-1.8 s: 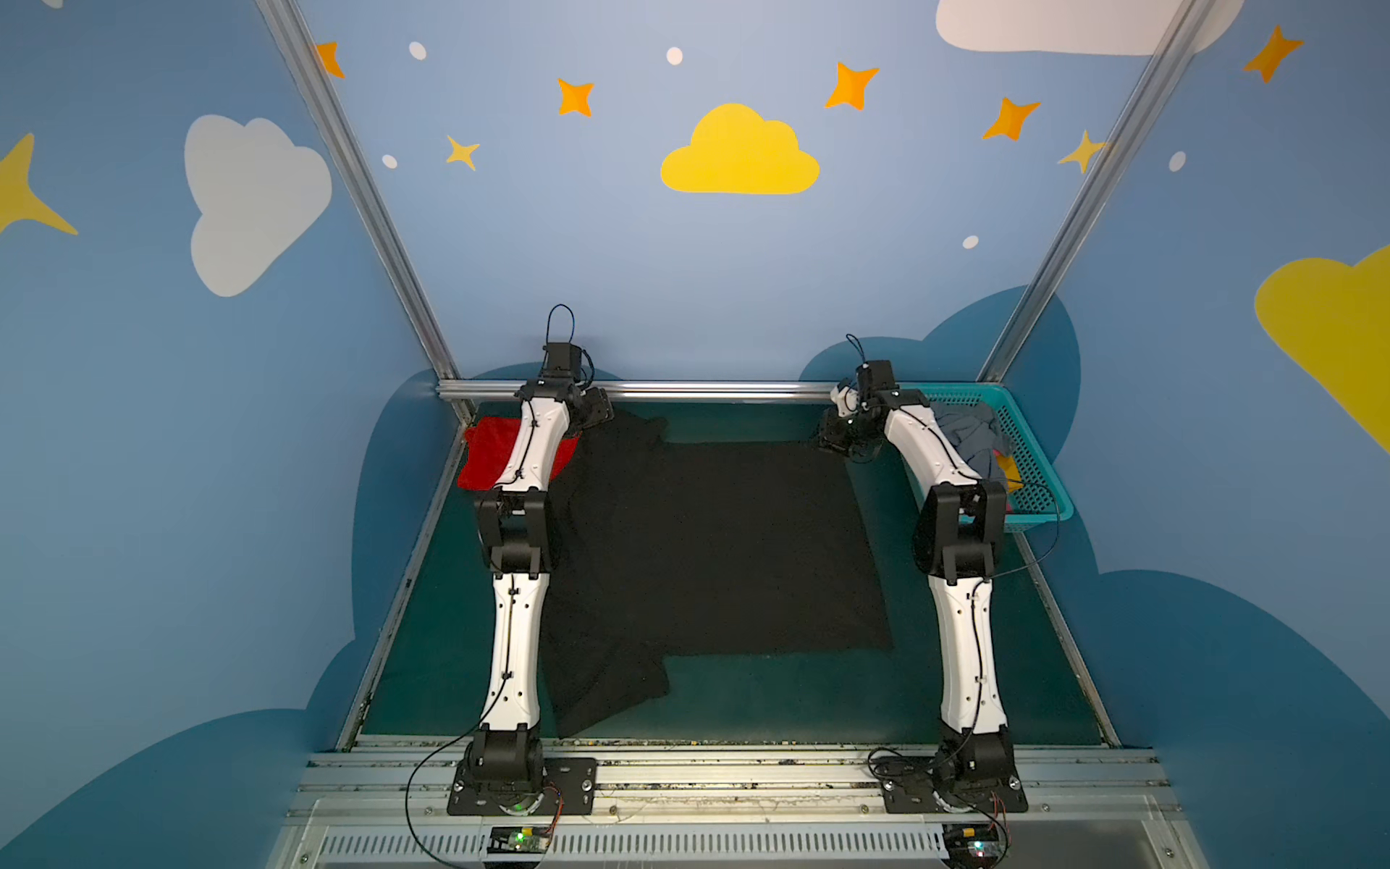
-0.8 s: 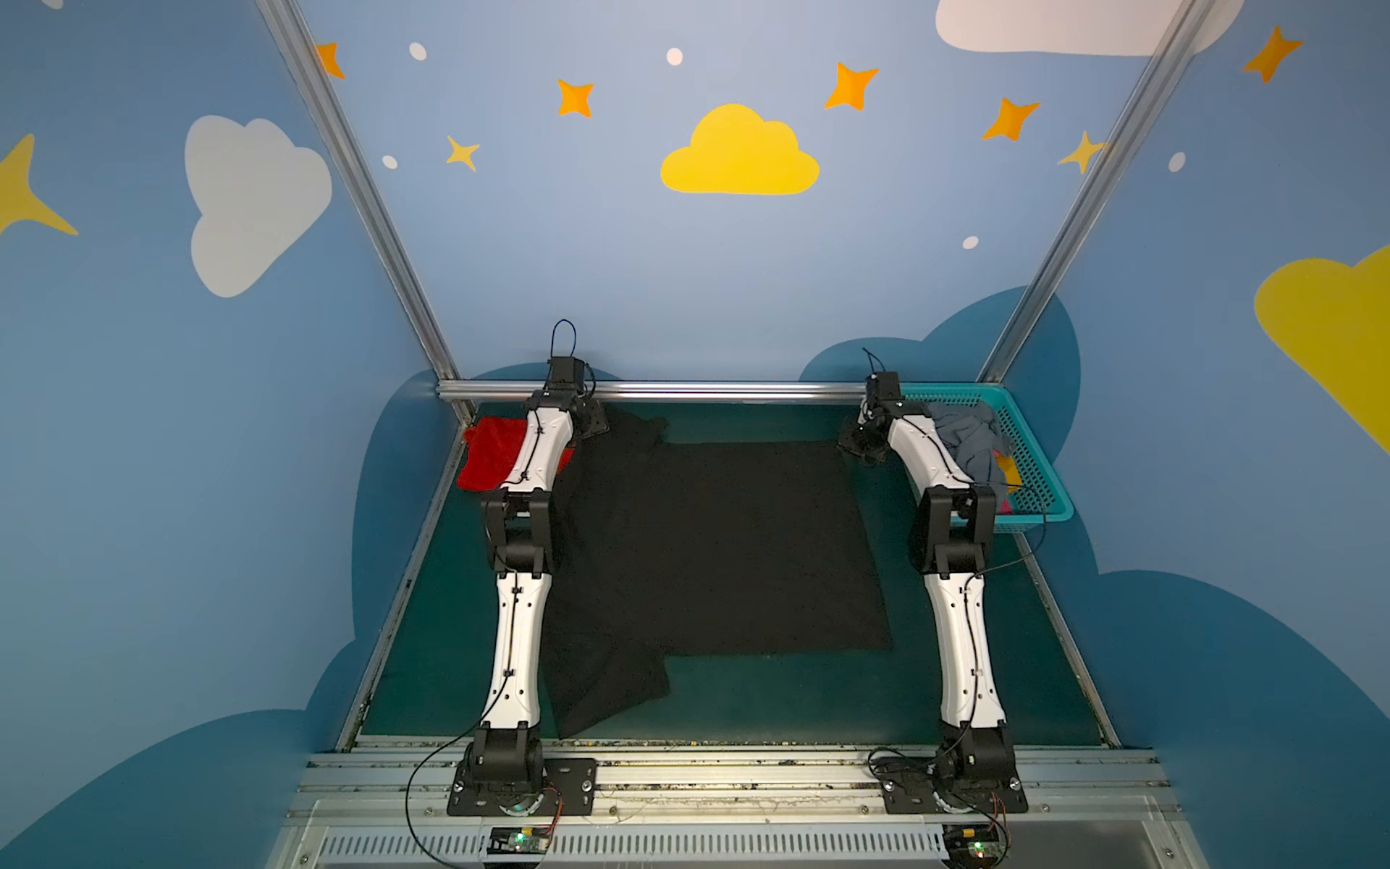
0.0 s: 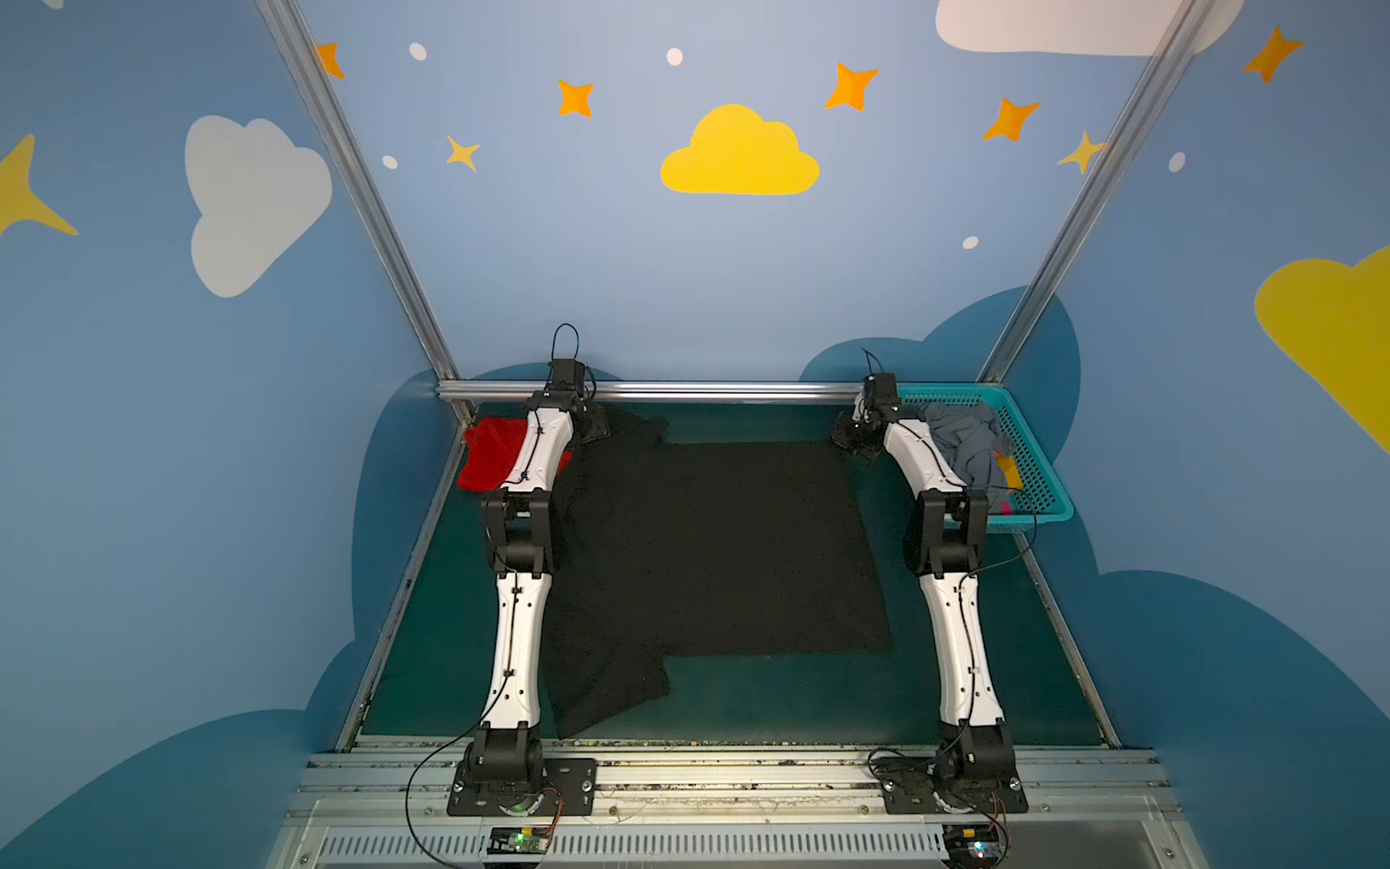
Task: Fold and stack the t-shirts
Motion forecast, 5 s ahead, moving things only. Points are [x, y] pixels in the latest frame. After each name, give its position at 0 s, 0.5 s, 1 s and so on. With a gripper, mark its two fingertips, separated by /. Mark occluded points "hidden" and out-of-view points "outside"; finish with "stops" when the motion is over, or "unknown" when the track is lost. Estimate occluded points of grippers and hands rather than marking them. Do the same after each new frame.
left gripper: [593, 443]/[608, 432] [593, 441]/[608, 430] [593, 439]/[608, 428] [587, 444]/[602, 436] [585, 451]/[600, 442] [586, 453]/[594, 449] [584, 456]/[591, 454] [578, 469]/[584, 467] [570, 480]/[577, 478] [566, 482]/[580, 476] [575, 470]/[592, 462]
right gripper: [832, 443]/[838, 450] [834, 443]/[838, 448] [834, 428]/[838, 432] [834, 430]/[838, 434] [832, 430]/[837, 434] [833, 431]/[837, 436] [836, 437]/[841, 441] [843, 454]/[847, 458] [852, 476]/[856, 480] [851, 483]/[858, 490] [841, 484]/[852, 493]

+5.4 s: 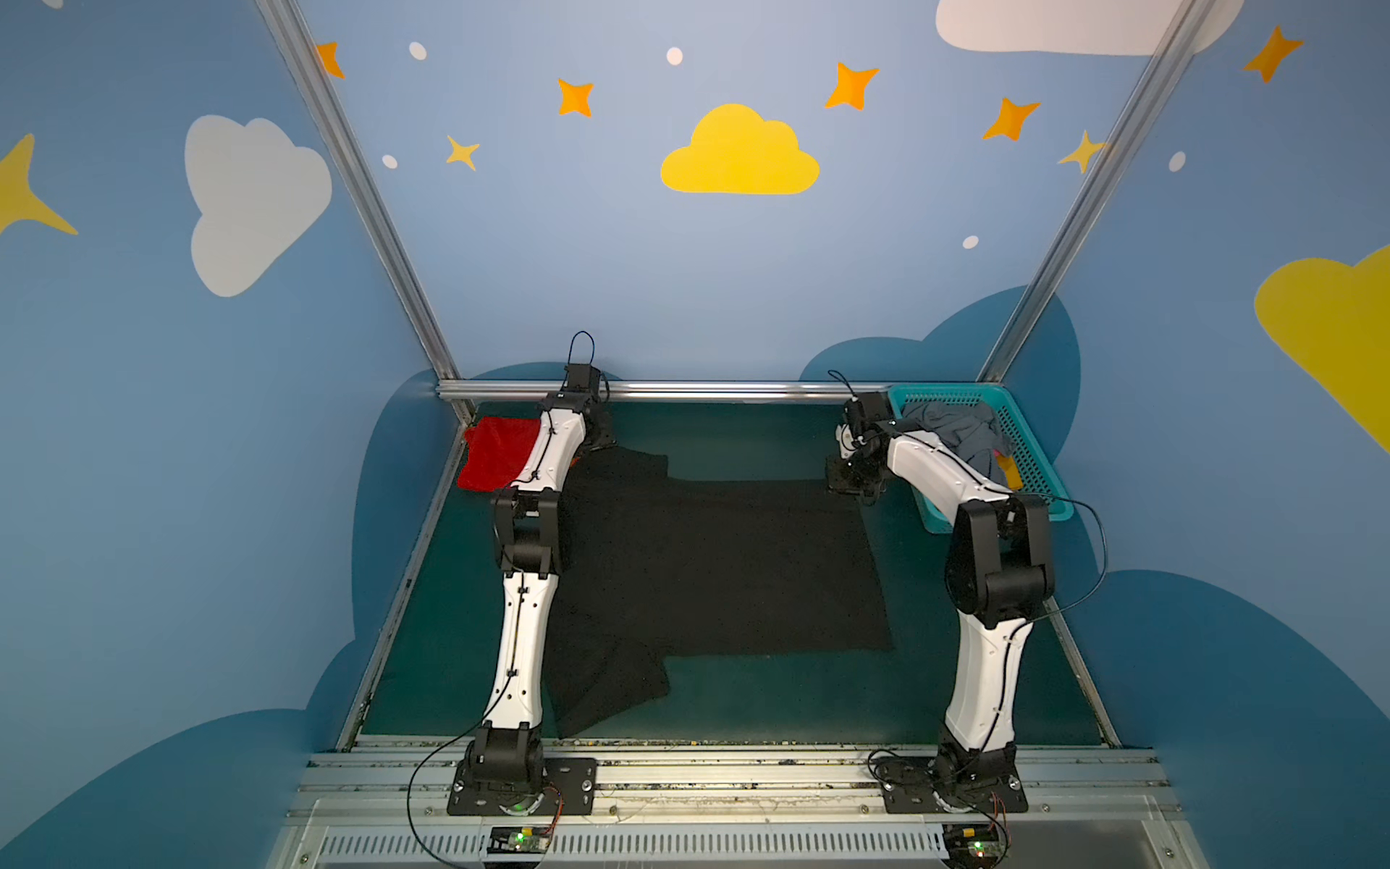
left gripper: [593, 450]/[608, 441] [598, 450]/[613, 441] [602, 450]/[617, 441] [602, 450]/[608, 445] [606, 445]/[612, 441] [605, 464]/[612, 460] [598, 517]/[604, 513] [595, 572]/[602, 566] [589, 596]/[602, 586] [578, 572]/[595, 559] [571, 551]/[588, 538]
right gripper: [827, 482]/[841, 493] [824, 482]/[837, 493] [819, 482]/[832, 493] [821, 480]/[834, 491] [828, 487]/[841, 498] [834, 497]/[847, 508] [837, 510]/[850, 521] [835, 519]/[848, 530] [806, 527]/[819, 539] [726, 537]/[740, 548] [676, 544]/[692, 554]

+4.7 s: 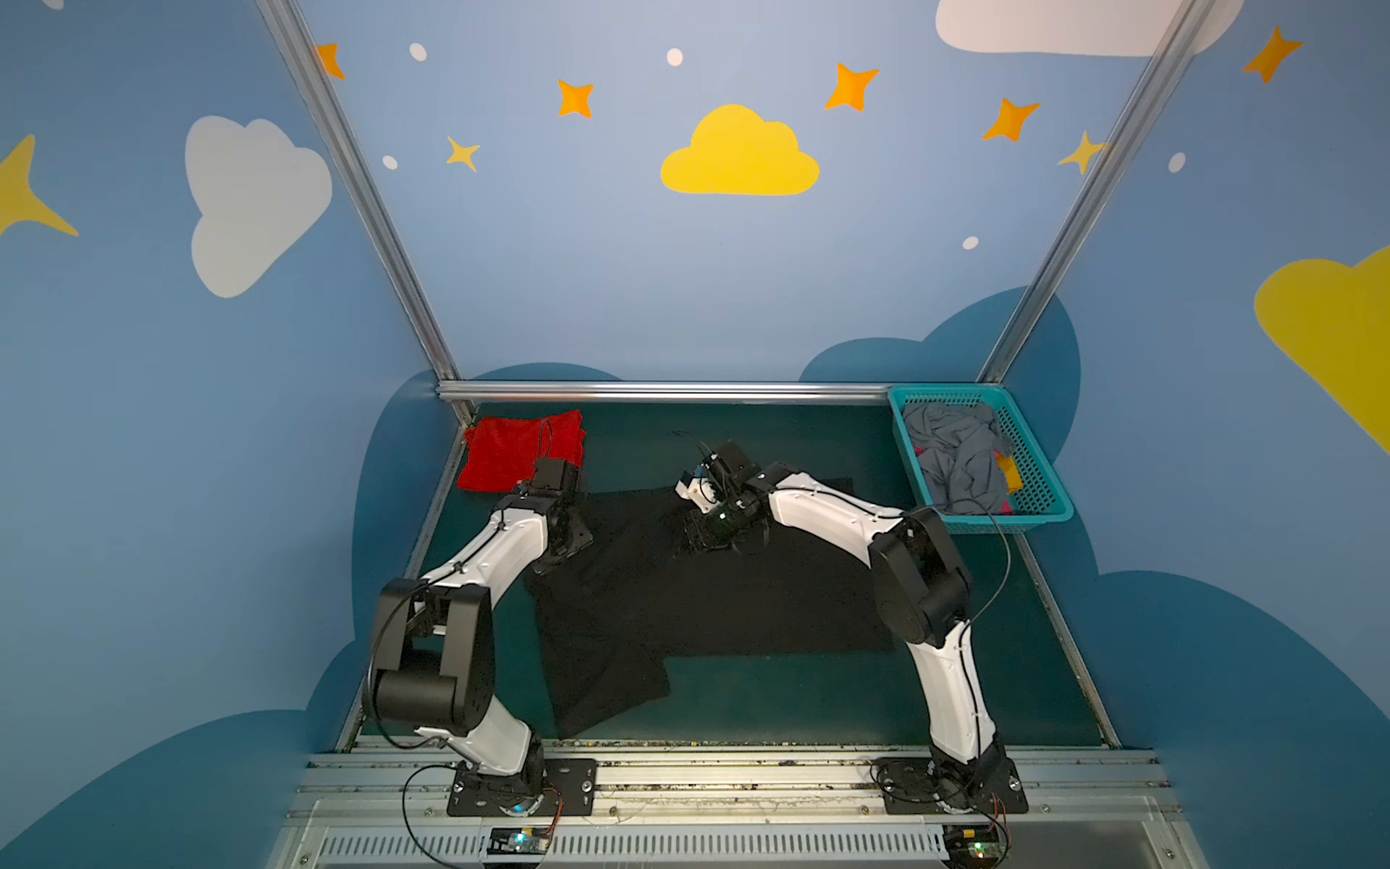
left gripper: [573, 554]/[591, 541] [569, 550]/[586, 537] [570, 542]/[586, 529] [570, 535]/[585, 522] [562, 526]/[575, 515] [558, 526]/[571, 515] [558, 528]/[574, 515] [559, 549]/[577, 538] [547, 586]/[566, 580] stops
right gripper: [684, 541]/[699, 552] [671, 545]/[686, 556] [667, 548]/[683, 557] [664, 551]/[679, 560] [662, 558]/[678, 567] [662, 550]/[678, 559] [657, 541]/[672, 550] [660, 542]/[675, 551] [658, 543]/[673, 552] [656, 554]/[671, 563] [669, 554]/[684, 563]

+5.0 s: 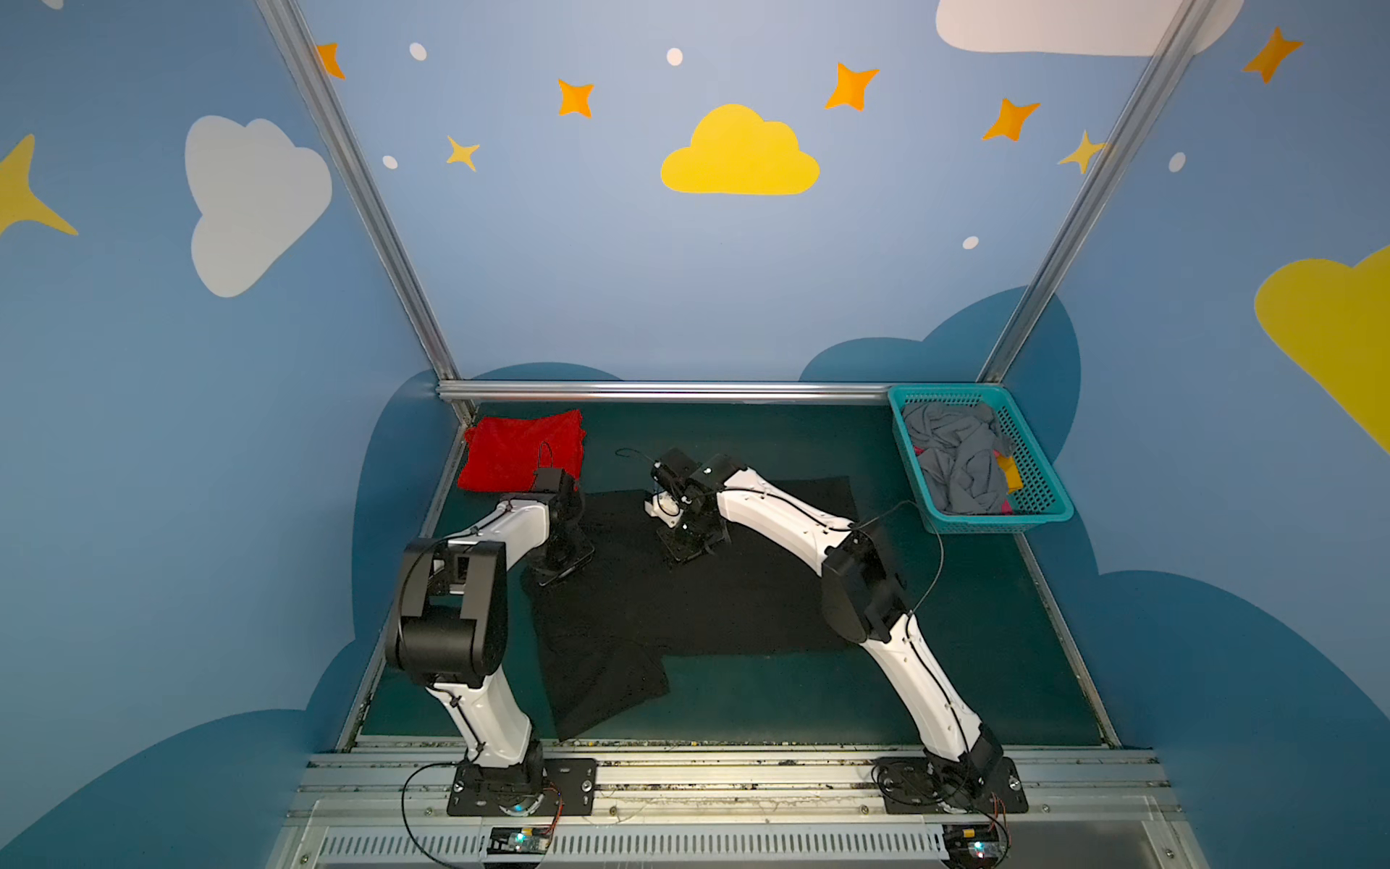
black t-shirt: [691, 580] [691, 580] [691, 580] [691, 580] [688, 580] [686, 582] [688, 582] [688, 580] [693, 565] [696, 554] [697, 550]
left gripper: [543, 584]/[563, 578] [545, 584]/[563, 578] [545, 580]/[560, 575] [545, 576]/[556, 571] [536, 576]/[547, 571] [528, 554]/[539, 550] [553, 538]/[564, 533] [567, 517]/[578, 513] [578, 502]/[590, 497] [587, 490]/[600, 483] [587, 487]/[605, 474]
right gripper: [669, 554]/[684, 563] [675, 554]/[691, 563] [677, 555]/[692, 564] [678, 556]/[693, 565] [680, 556]/[695, 565] [717, 526]/[732, 534] [773, 491]/[786, 498] [804, 484]/[812, 491] [813, 476]/[820, 481] [817, 468]/[824, 474] [820, 458]/[832, 468]

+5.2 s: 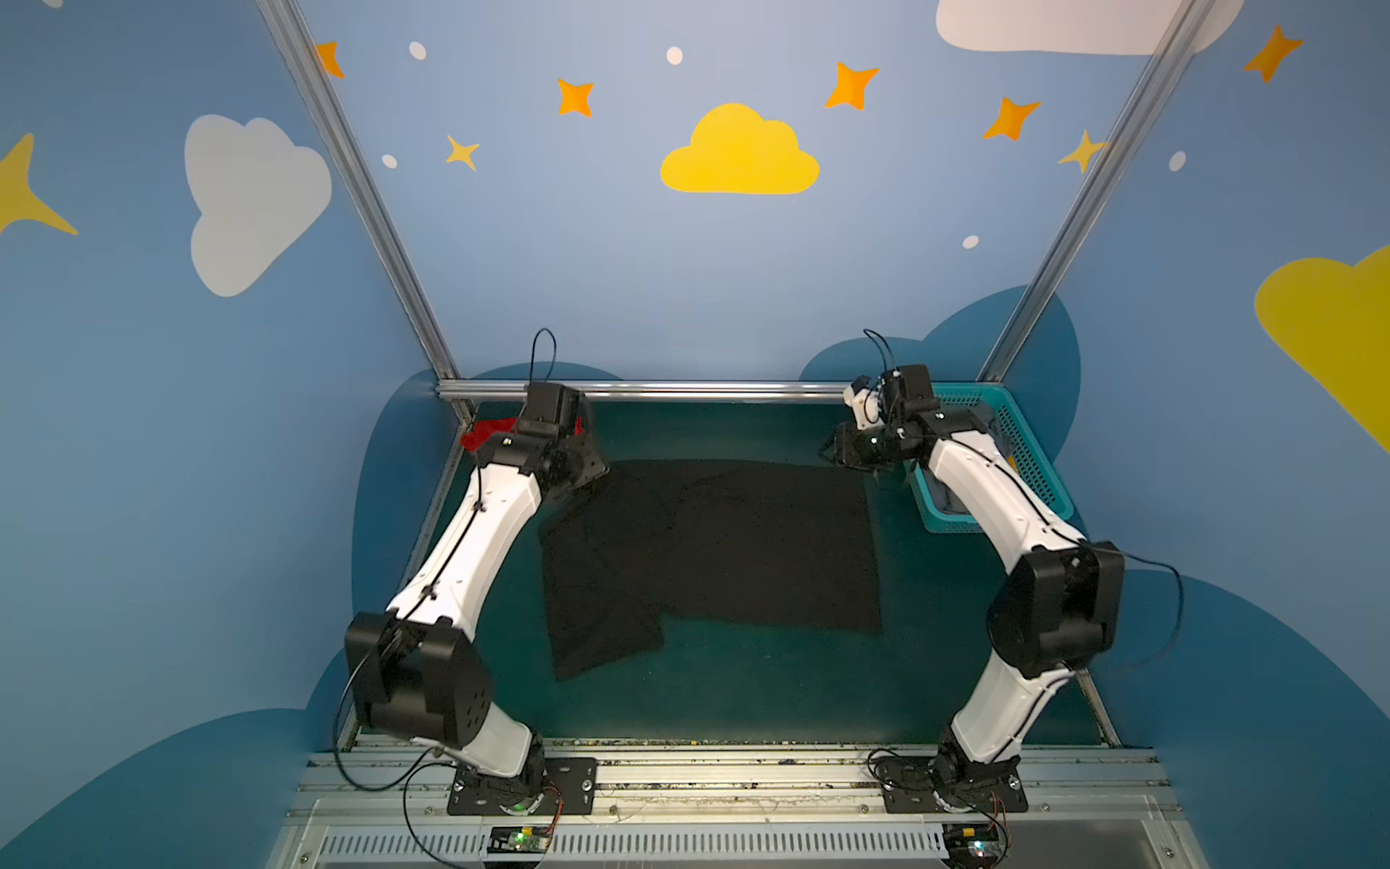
left gripper: [584, 489]/[606, 471] [552, 656]/[578, 641] [540, 700]/[561, 689] [541, 707]/[556, 698] [543, 701]/[552, 696] [544, 694]/[553, 690] [548, 675]/[557, 670] [553, 653]/[562, 649] [556, 645]/[565, 641] stops
right gripper: [821, 454]/[836, 465] [856, 543]/[867, 554] [857, 550]/[868, 561] [854, 550]/[865, 561] [850, 553]/[861, 564] [852, 560]/[864, 571] [860, 593]/[872, 604] [869, 621]/[879, 632] [873, 621]/[881, 631] [868, 620]/[873, 627] [868, 617]/[873, 624]

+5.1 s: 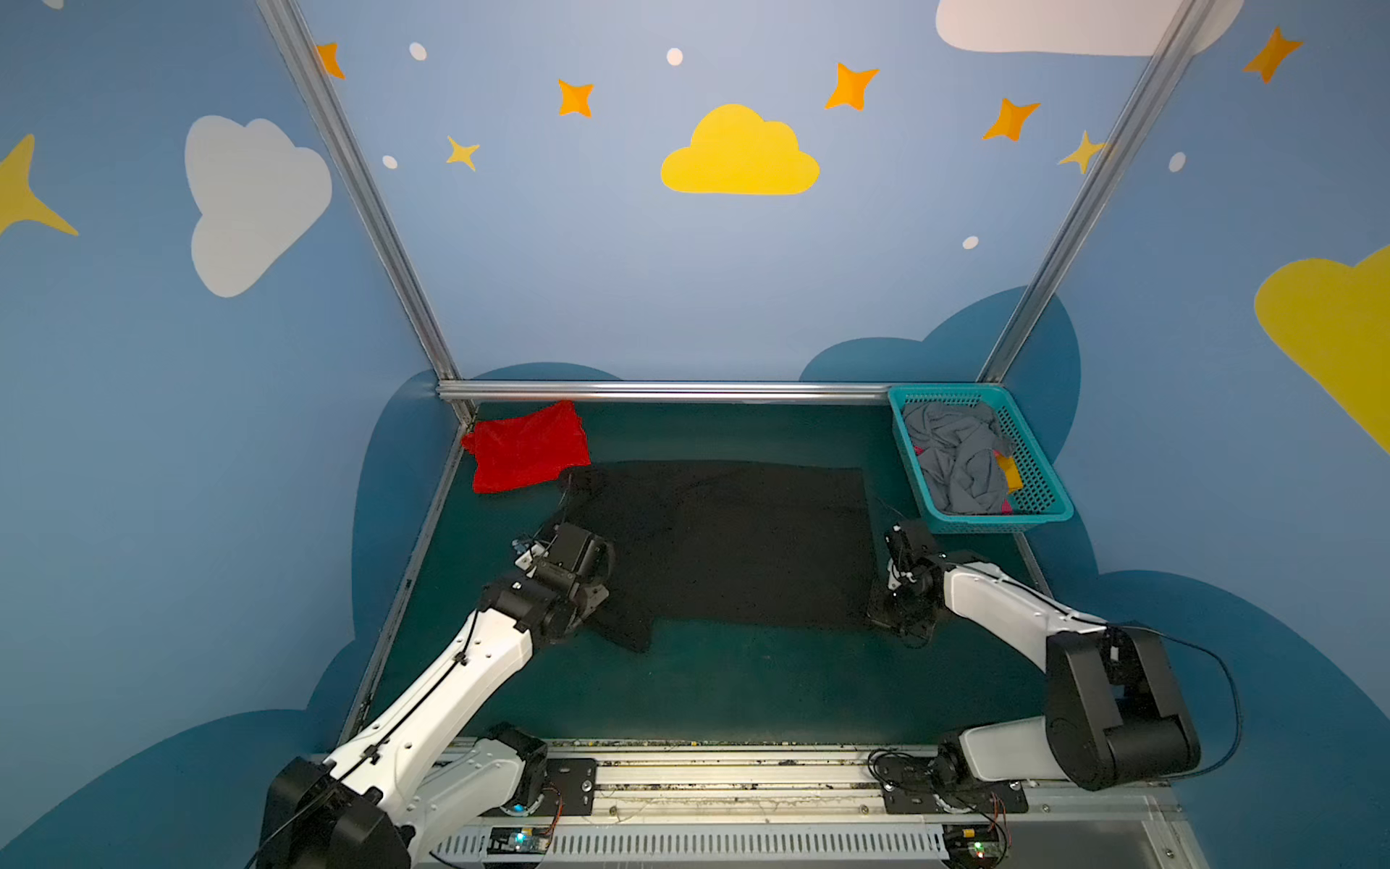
black t-shirt: [704, 545] [706, 534] [709, 521] [715, 515] stops
left gripper: [554, 639]/[563, 634] [556, 587]/[565, 582] [559, 530]/[568, 526] [560, 504]/[569, 500] [566, 497]/[576, 492] [571, 489]/[584, 484] [572, 488]/[594, 481] [590, 512]/[614, 506] [609, 525]/[633, 521] [616, 521]/[640, 516] [619, 506]/[643, 502]
right gripper: [869, 617]/[873, 624] [871, 571]/[875, 578] [873, 534]/[877, 540] [875, 513]/[880, 519] [869, 503]/[875, 510] [864, 493]/[872, 500] [862, 483]/[874, 494] [851, 490]/[864, 501] [840, 503]/[853, 513] stops

